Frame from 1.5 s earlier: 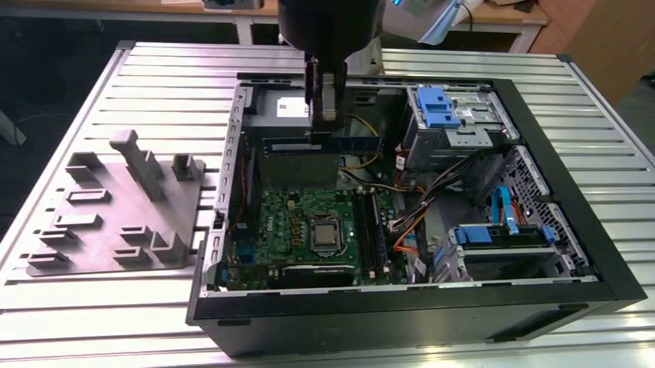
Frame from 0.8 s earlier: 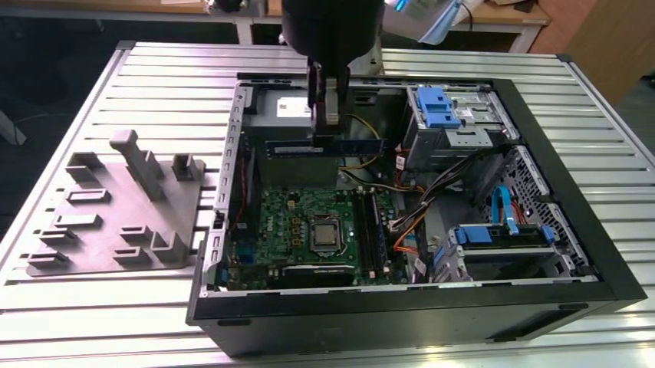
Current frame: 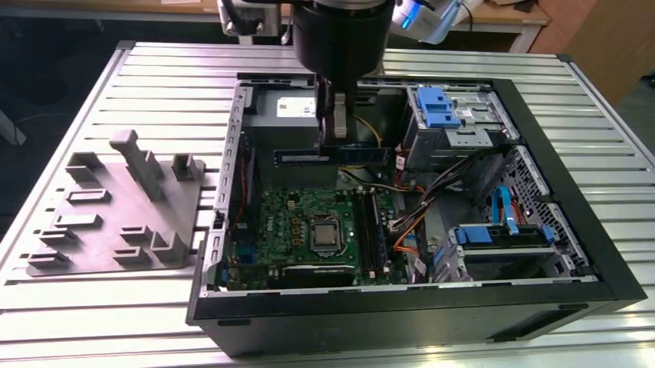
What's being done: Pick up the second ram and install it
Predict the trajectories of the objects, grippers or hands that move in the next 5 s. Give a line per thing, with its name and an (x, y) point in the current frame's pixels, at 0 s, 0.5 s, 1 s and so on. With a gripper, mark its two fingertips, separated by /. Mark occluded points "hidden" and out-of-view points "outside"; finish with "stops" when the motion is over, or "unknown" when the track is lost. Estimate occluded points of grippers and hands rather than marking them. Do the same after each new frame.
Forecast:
dark blue RAM stick: (332, 156) (332, 161) (333, 165) (335, 168) (338, 172) (339, 176) (338, 179) stops
gripper: (328, 158)/(328, 159) (329, 163)/(329, 164) (329, 166)/(329, 167) (332, 168)/(332, 169) (335, 172)/(335, 173) (336, 176)/(336, 177) (336, 180)/(336, 181) stops

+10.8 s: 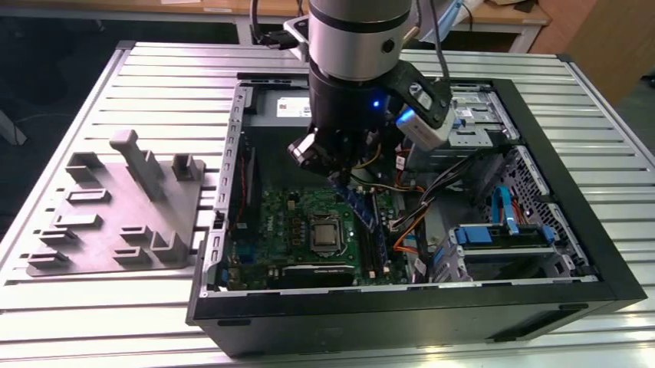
gripper: (342, 186)/(341, 186) (342, 186)/(341, 186) (343, 187)/(342, 187) (343, 187)/(342, 188) (343, 188)/(342, 188) (343, 189)/(342, 189) (344, 190)/(343, 190) (344, 190)/(343, 190) (347, 190)/(346, 190) (350, 192)/(349, 192) (352, 194)/(351, 194)

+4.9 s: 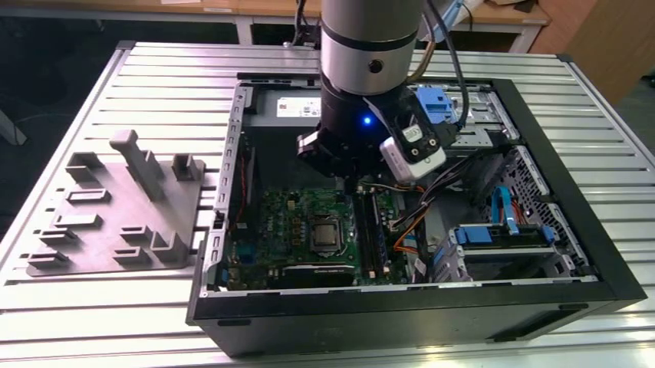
dark blue RAM stick: (351, 196) (353, 200) (355, 204) (356, 208) (362, 210) (368, 212) (369, 214) (371, 216) (373, 217) stops
gripper: (352, 194)/(351, 194) (354, 195)/(353, 195) (354, 199)/(353, 199) (355, 201)/(354, 201) (361, 202)/(360, 202) (367, 203)/(366, 203) (368, 205)/(367, 205) (370, 207)/(369, 207) (373, 208)/(372, 208) stops

